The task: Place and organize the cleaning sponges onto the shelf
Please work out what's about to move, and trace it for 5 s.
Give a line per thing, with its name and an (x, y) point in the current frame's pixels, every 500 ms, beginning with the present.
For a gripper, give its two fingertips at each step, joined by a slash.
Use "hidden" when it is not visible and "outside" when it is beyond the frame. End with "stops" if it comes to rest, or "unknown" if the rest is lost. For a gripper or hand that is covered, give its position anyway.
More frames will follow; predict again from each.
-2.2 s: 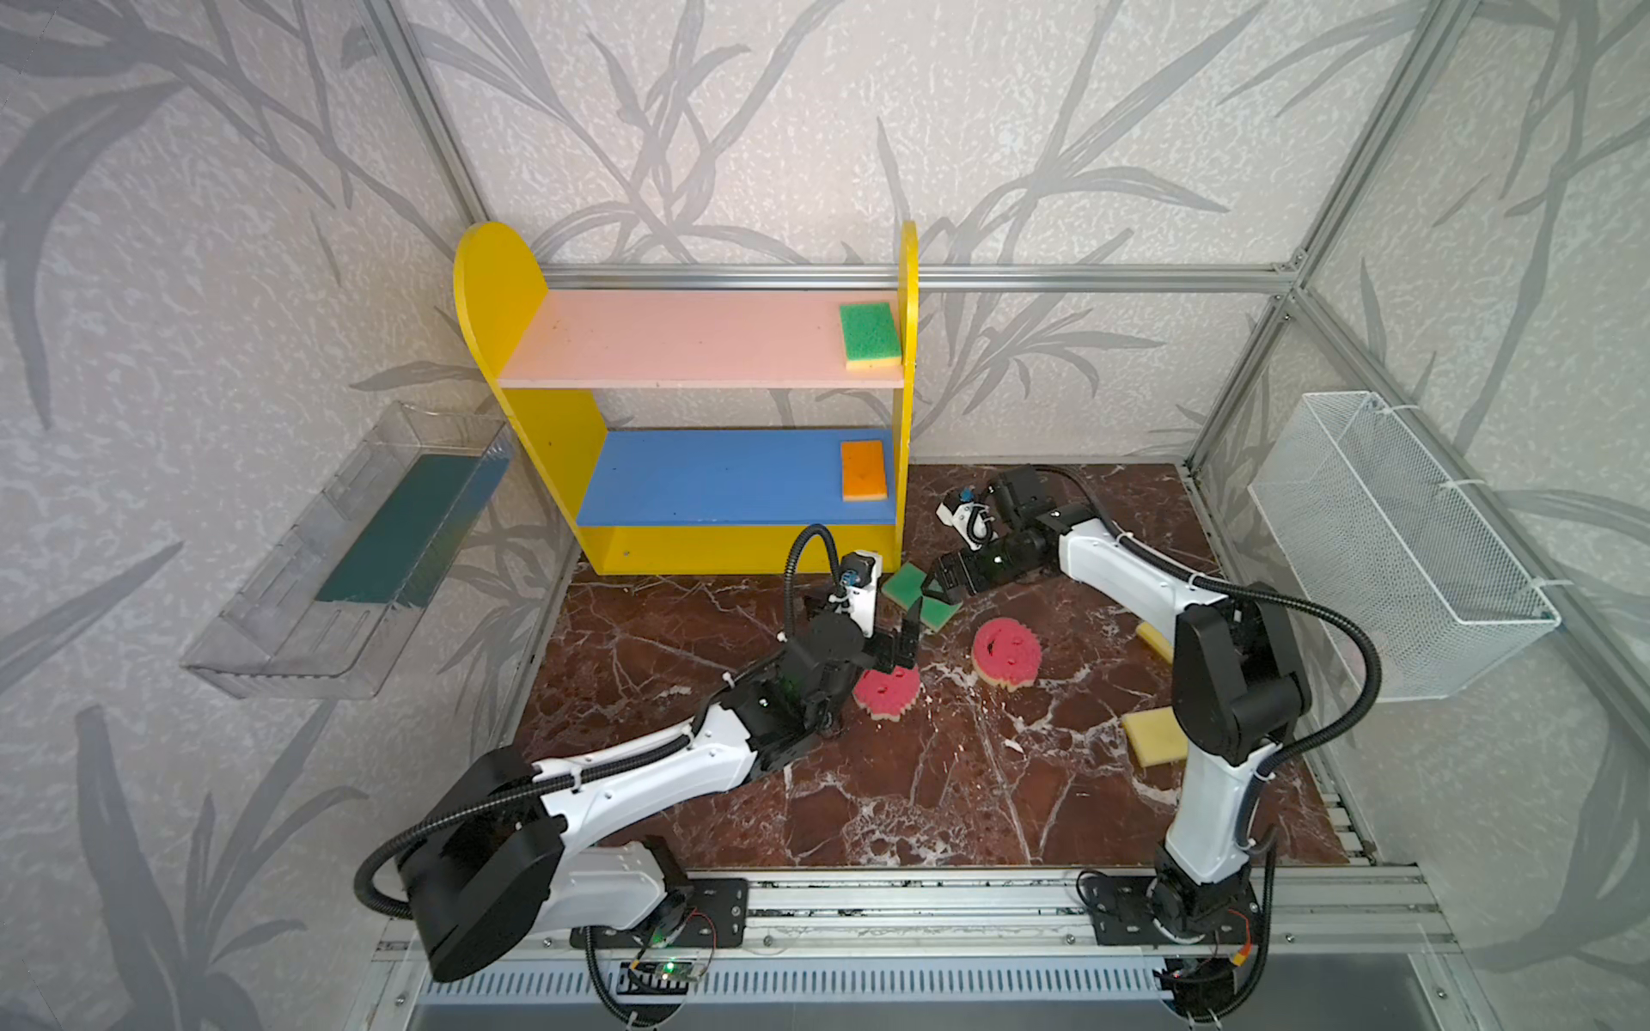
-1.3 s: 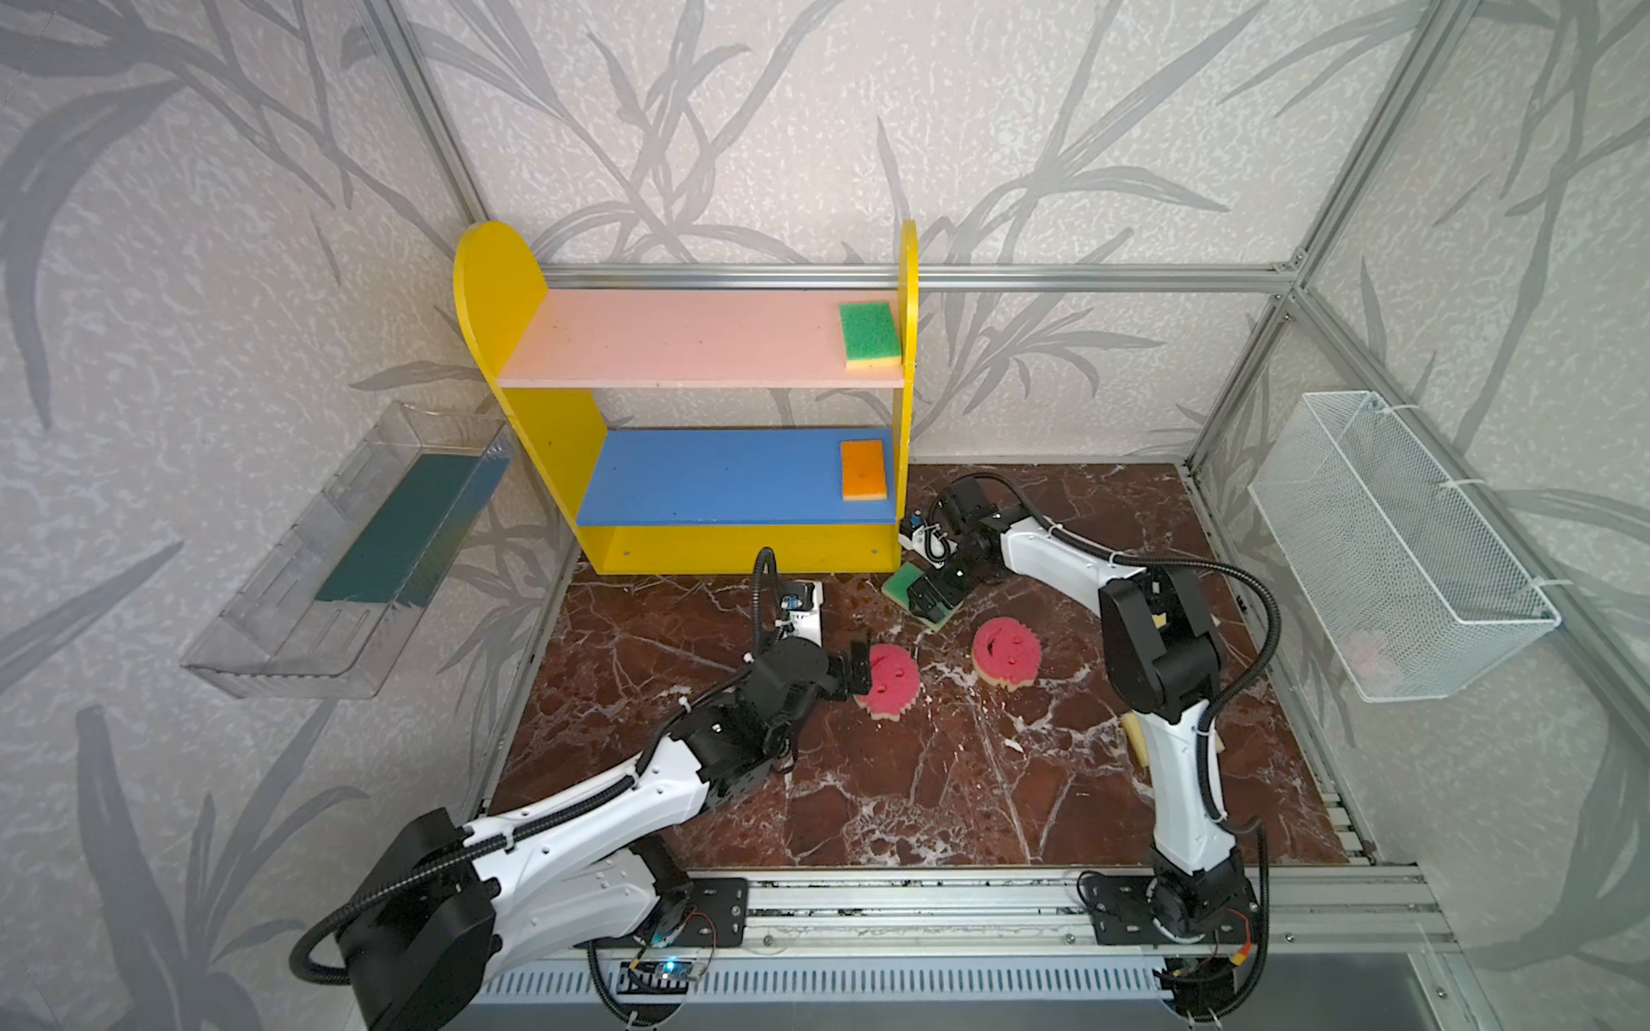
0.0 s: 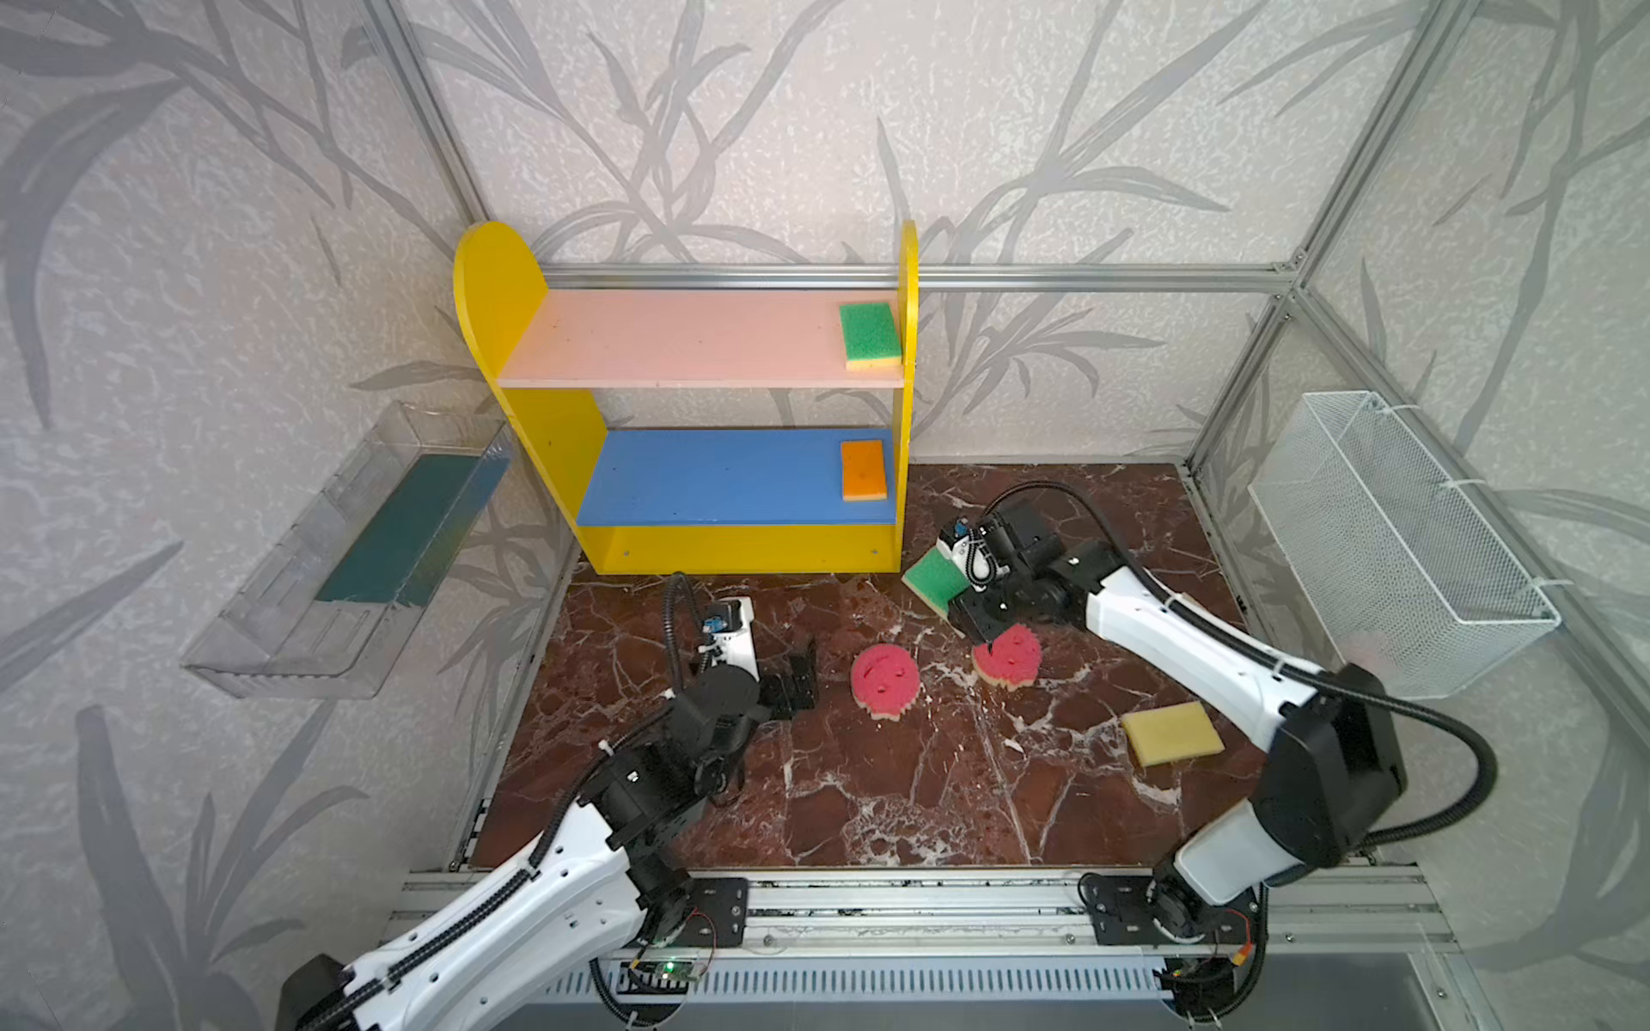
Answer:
green and yellow sponge: (938, 583) (878, 488) (802, 369) (775, 363) (781, 335) (788, 315) (797, 330) stops
robot's left gripper: (748, 641)/(813, 640) (715, 655)/(782, 648) (717, 664)/(783, 656) (720, 678)/(781, 672) (728, 683)/(787, 677) (730, 684)/(790, 678) (733, 685)/(792, 680) (720, 632)/(786, 628) (694, 461)/(781, 455) (714, 345)/(787, 326) (725, 341)/(782, 313)
robot's right gripper: (949, 621)/(978, 601) (887, 528)/(921, 505) (786, 399)/(824, 380) (766, 400)/(804, 383) (758, 376)/(797, 361) (777, 355)/(826, 341) (770, 355)/(837, 334) (753, 363)/(821, 332) (861, 391)/(938, 349) (1009, 545)/(1077, 528) (990, 600)/(1053, 585)

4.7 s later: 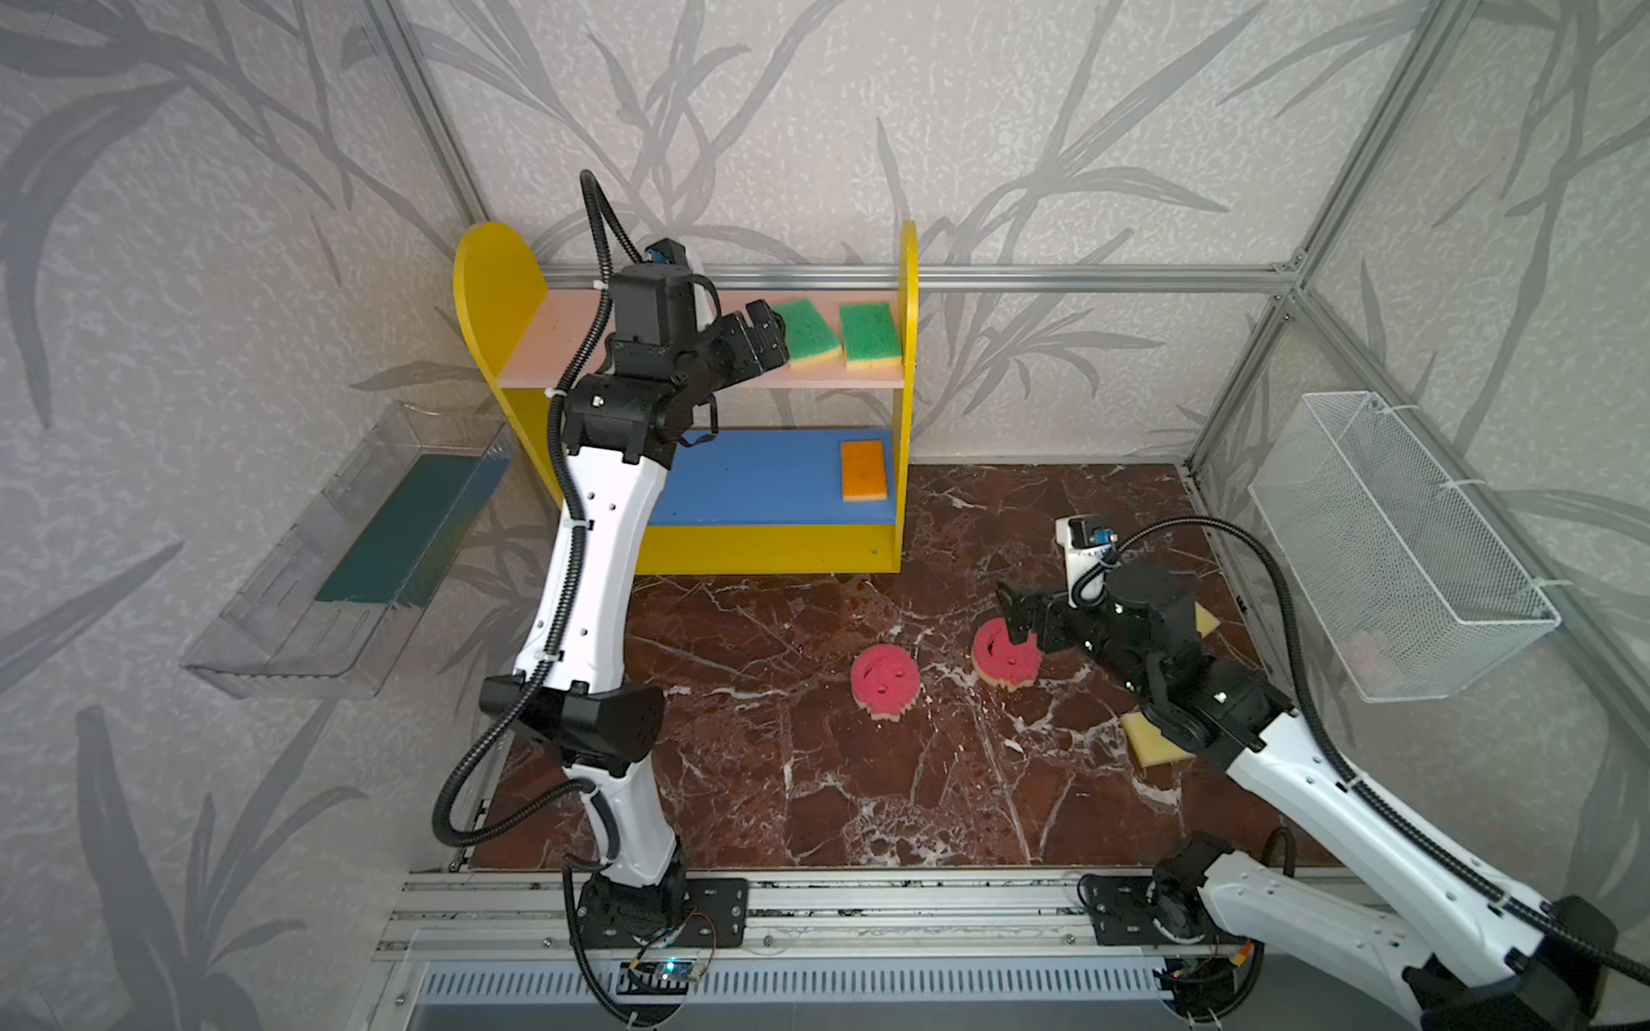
round pink smiley sponge: (884, 683) (884, 683) (884, 683) (884, 683) (884, 683) (884, 683) (884, 683) (884, 683) (884, 680) (876, 671) (857, 653)
robot's left gripper: (720, 347)/(784, 323) (734, 333)/(787, 305) (767, 311)/(815, 288) (799, 312)/(850, 292) (761, 317)/(817, 294) (766, 403)/(817, 390) (789, 624)/(815, 618) (833, 662)/(854, 655) (843, 690)/(860, 683) (854, 683)/(863, 680) (857, 679)/(857, 679)
robot's right gripper: (998, 582)/(1063, 567) (989, 598)/(1051, 583) (984, 602)/(1046, 588) (983, 606)/(1043, 591) (987, 603)/(1048, 592) (1025, 598)/(1070, 602) (956, 663)/(982, 662) (929, 654)/(955, 654) (922, 659)/(939, 659) stops

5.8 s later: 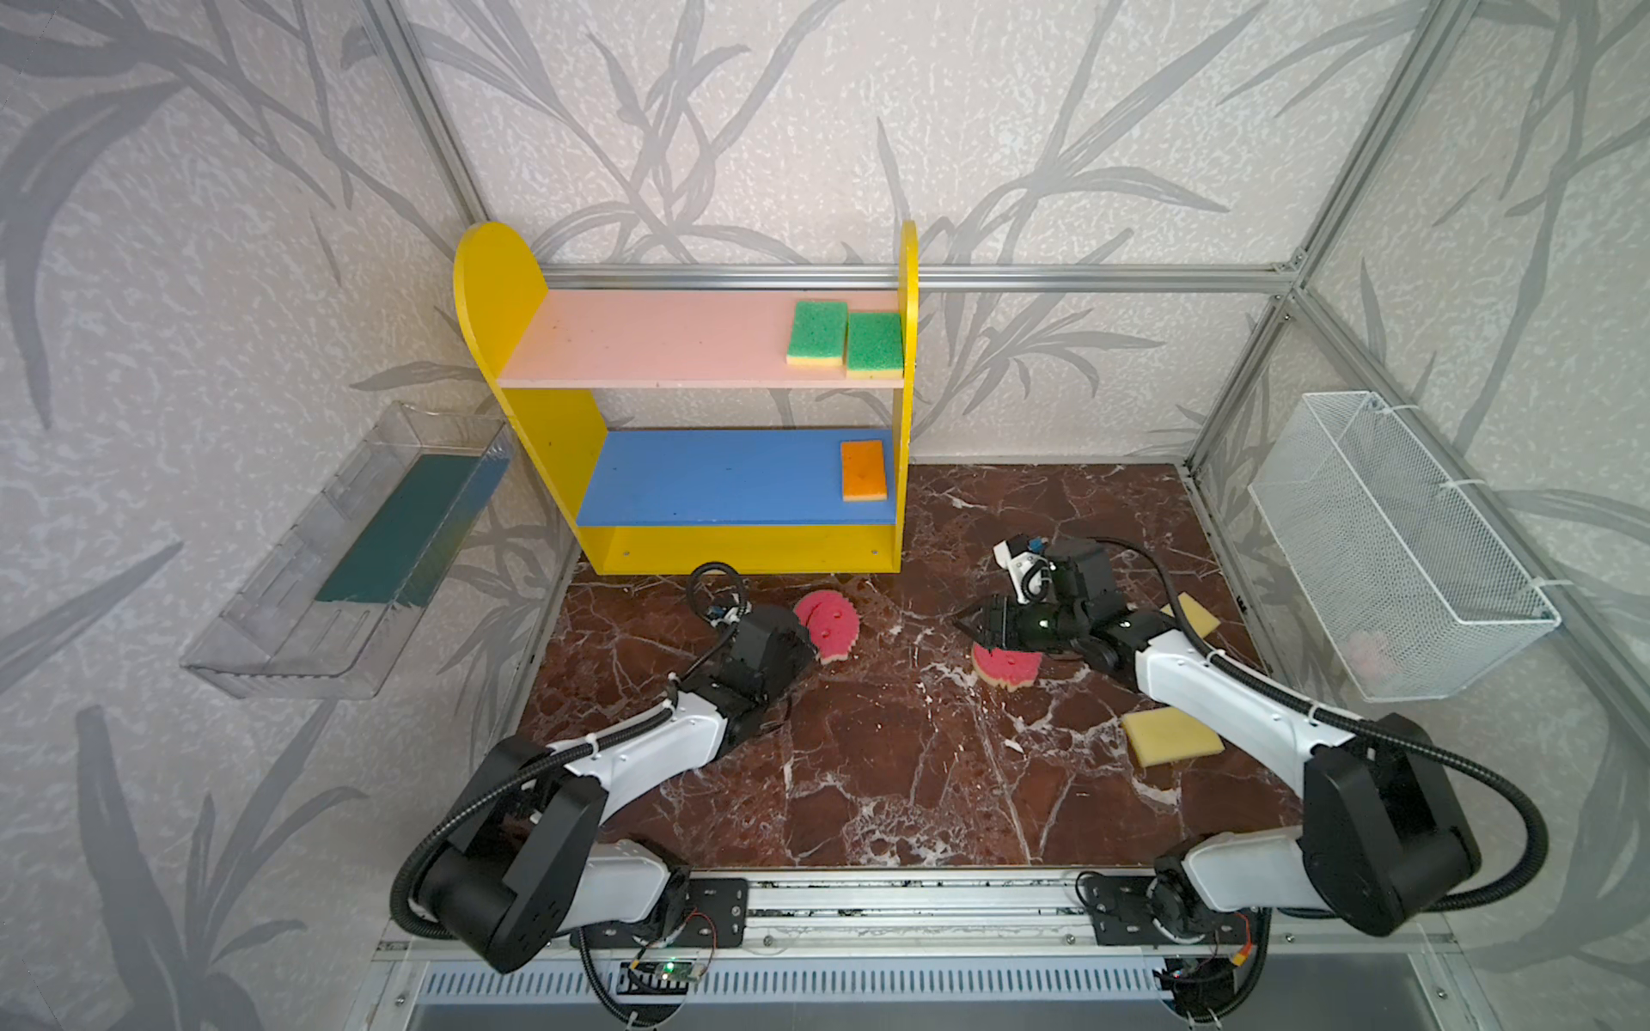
round pink smiley sponge: (825, 624) (834, 583) (844, 550) (852, 527) stops
round pink smiley sponge: (1006, 652) (1006, 652) (1006, 652) (1006, 652) (1006, 652) (1006, 652) (1006, 652) (1006, 652) (1006, 652) (948, 667) (891, 682)
robot's left gripper: (800, 637)/(800, 637) (807, 589)/(807, 589) (823, 555)/(823, 555) (832, 533)/(832, 533) (841, 524)/(841, 524) (840, 545)/(856, 522) (835, 591)/(870, 554) (829, 644)/(876, 617) (812, 675)/(861, 650) (800, 682)/(847, 659) (784, 696)/(813, 679)
robot's right gripper: (953, 621)/(974, 624) (963, 613)/(983, 617) (961, 618)/(983, 622) (957, 622)/(987, 628) (957, 621)/(987, 628) (957, 621)/(988, 627) (992, 616)/(1024, 628) (1029, 634)/(1048, 644) (1028, 649)/(1036, 653) (986, 655)/(986, 655) (886, 669)/(887, 669)

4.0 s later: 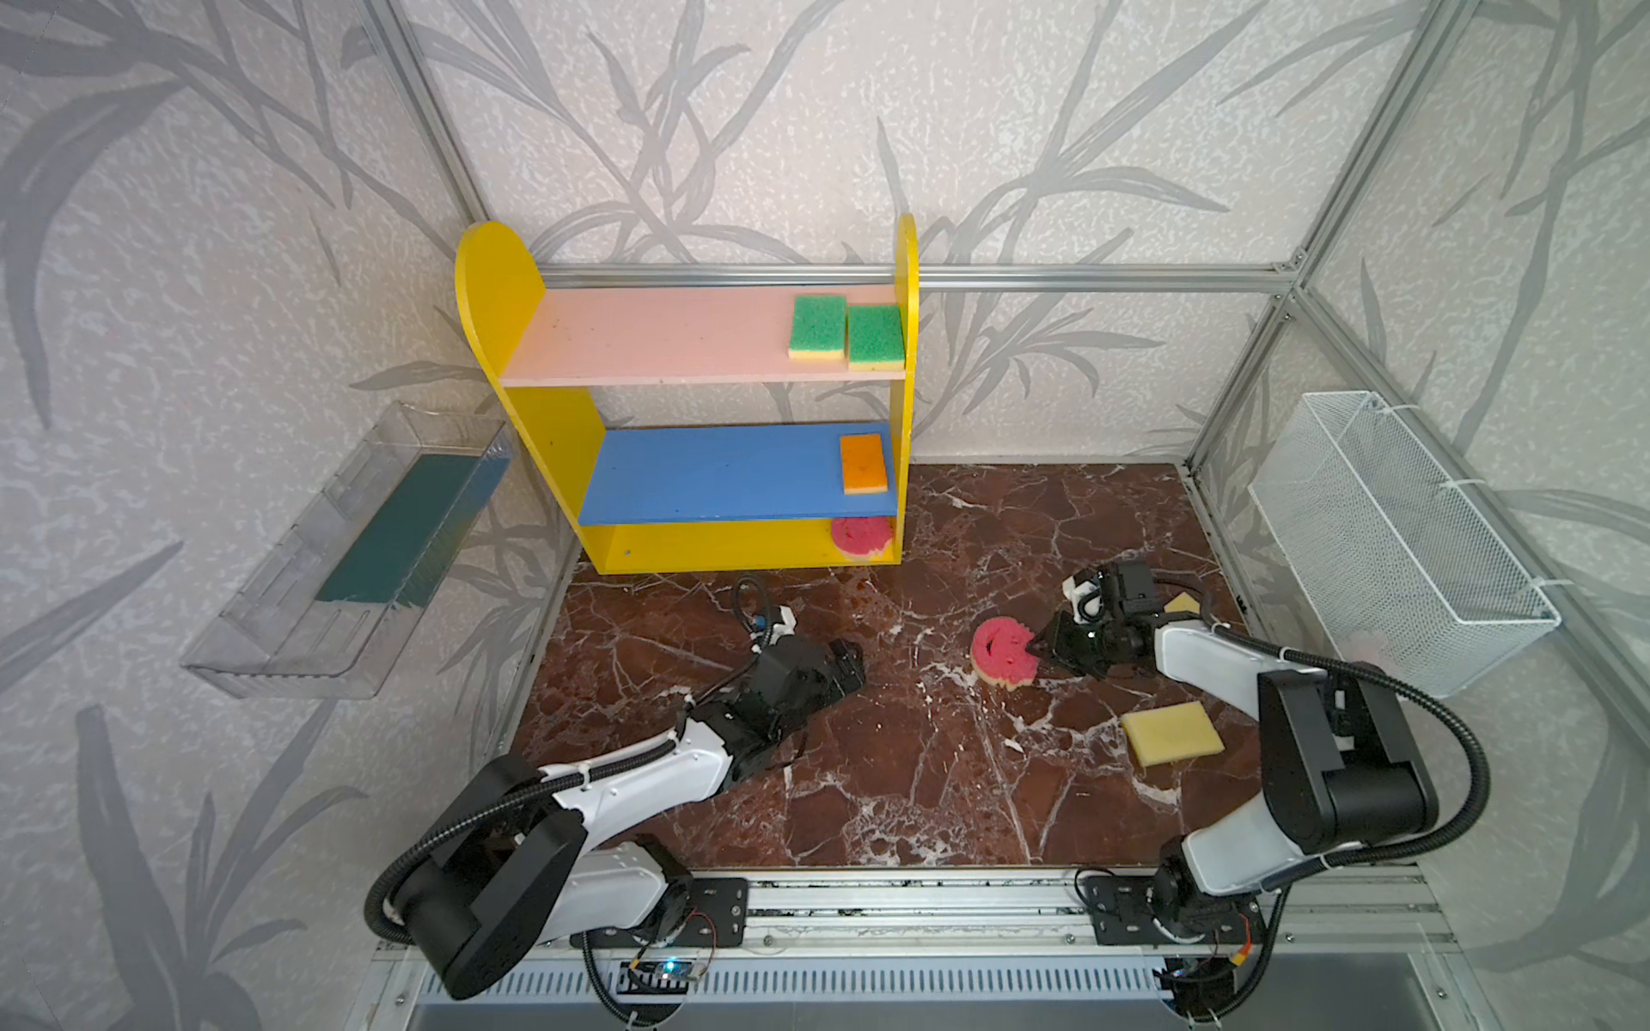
round pink smiley sponge: (1006, 652) (948, 667) (891, 682) (846, 693) (846, 693) (847, 692) (850, 691) (836, 678) stops
robot's left gripper: (812, 675)/(861, 650) (800, 682)/(847, 659) (784, 696)/(813, 679) (785, 715)/(802, 705) (798, 705)/(814, 695) (807, 698)/(821, 688) (818, 690)/(818, 690) (811, 678)/(812, 678) (788, 630)/(788, 630) (770, 663)/(787, 649) (784, 694)/(800, 683)
robot's right gripper: (1028, 649)/(1036, 653) (986, 655)/(986, 655) (886, 669)/(887, 669) (861, 667)/(884, 669) (880, 656)/(903, 659) (889, 661)/(912, 664) (891, 664)/(913, 667) (901, 654)/(923, 657) (941, 637)/(961, 642) (946, 647)/(969, 652) (945, 652)/(971, 657)

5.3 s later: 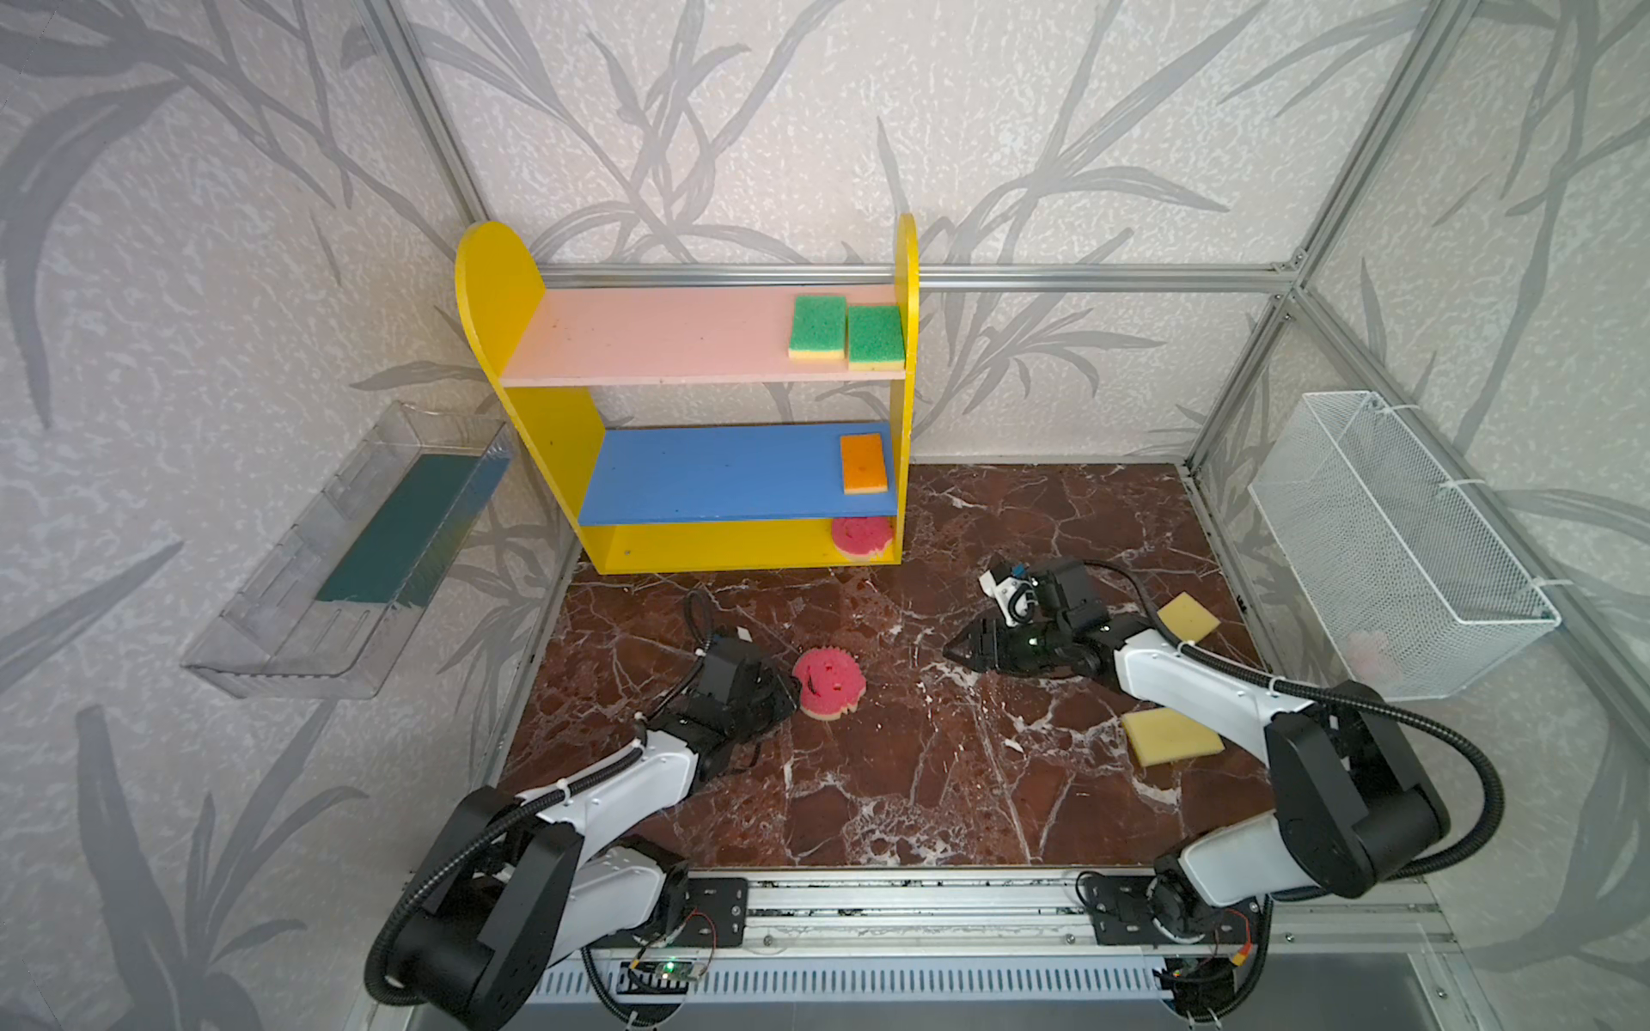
round pink smiley sponge: (828, 683) (828, 680) (816, 642) (807, 585) (794, 544) (790, 531) stops
yellow rectangular sponge: (1171, 735) (1171, 735) (1171, 735) (1171, 735) (1171, 735) (1171, 735) (1171, 735) (1171, 735) (1171, 735) (1113, 718) (1018, 690)
robot's left gripper: (789, 692)/(801, 684) (797, 683)/(797, 683) (784, 650)/(784, 650) (778, 595)/(778, 595) (765, 553)/(766, 553) (769, 540)/(769, 540) (764, 536)/(772, 524) (773, 554)/(790, 530) (796, 597)/(831, 569) (814, 673)/(858, 653) (801, 679)/(844, 660)
robot's right gripper: (945, 652)/(971, 657) (945, 652)/(971, 656) (948, 649)/(973, 653) (954, 644)/(979, 649) (955, 643)/(980, 648) (955, 645)/(980, 650) (955, 645)/(981, 650) (961, 643)/(988, 648) (1024, 629)/(1067, 649) (1113, 674)/(1167, 715) (1044, 672)/(1092, 703)

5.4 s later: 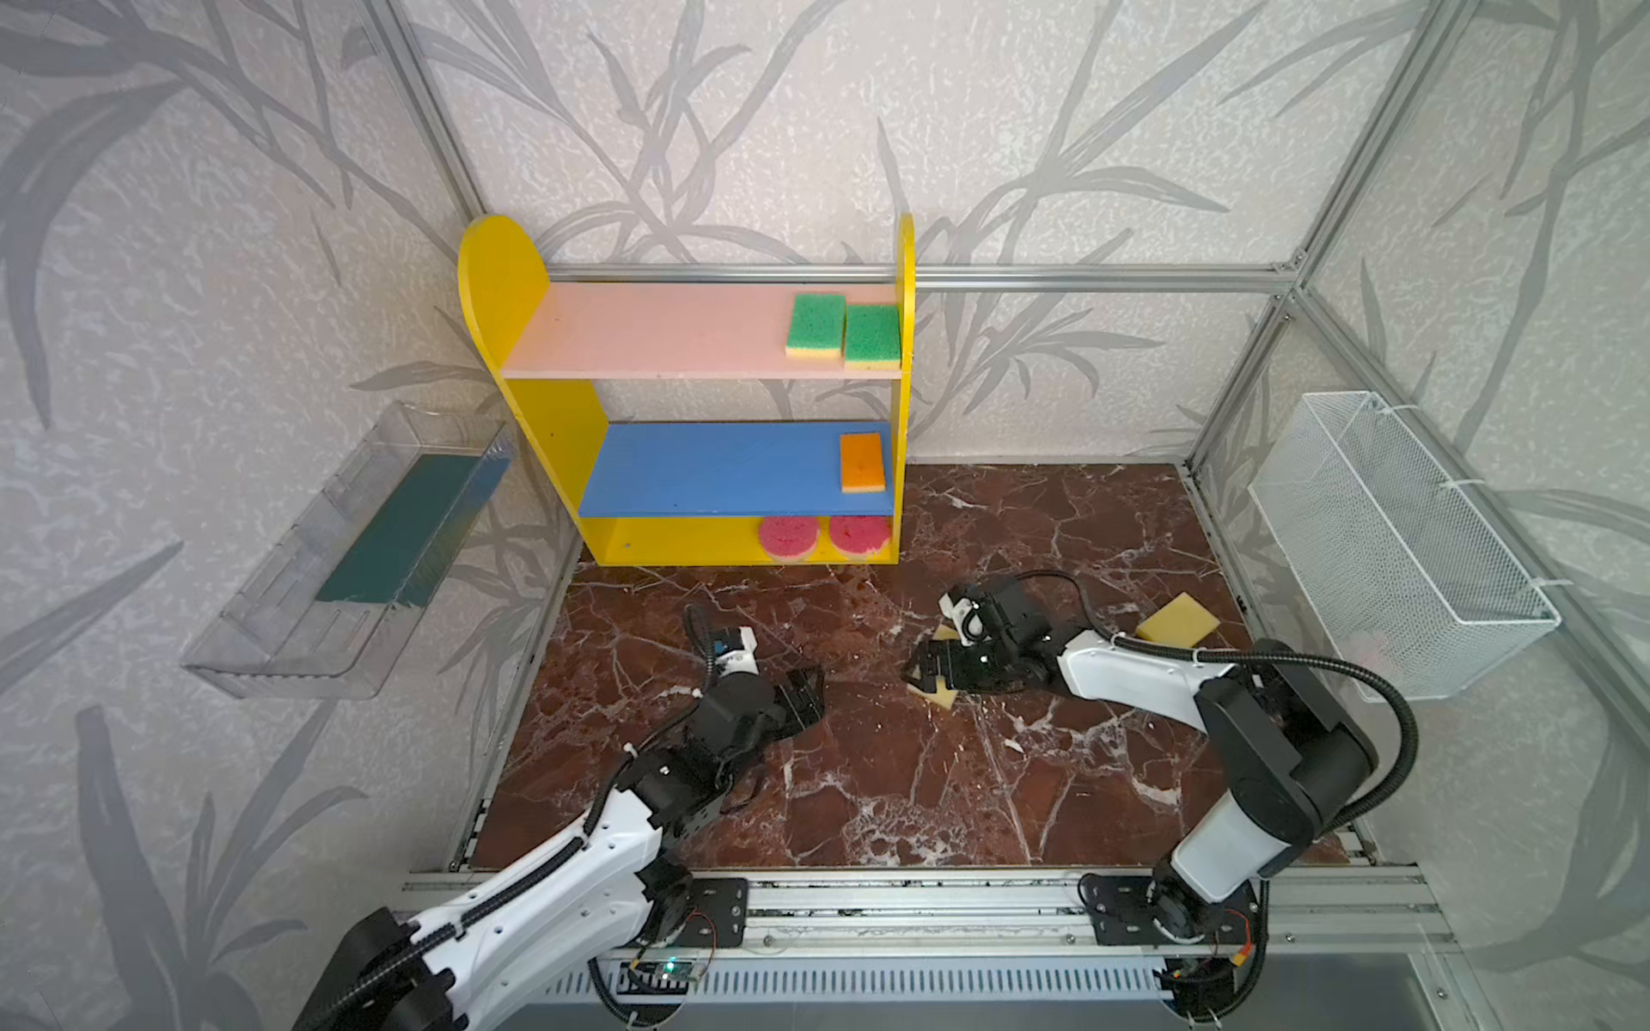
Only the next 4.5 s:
yellow rectangular sponge: (941, 668) (935, 672) (931, 675) hidden hidden hidden hidden hidden (920, 662) (910, 618)
robot's left gripper: (778, 688)/(822, 672) (832, 680)/(887, 687) (888, 677)/(940, 694) (904, 682)/(955, 705) (904, 683)/(935, 697) (888, 674)/(938, 698) (870, 660)/(924, 686) (876, 672)/(930, 697) (886, 682)/(922, 699) (873, 649)/(905, 644)
robot's right gripper: (905, 677)/(952, 681) (936, 634)/(975, 640) (999, 647)/(1034, 666) (1004, 649)/(1039, 670) (1004, 647)/(1037, 667) (1003, 647)/(1036, 667) (1003, 647)/(1036, 666) (1002, 648)/(1035, 668) (1002, 648)/(1035, 668) (1002, 628)/(1024, 640)

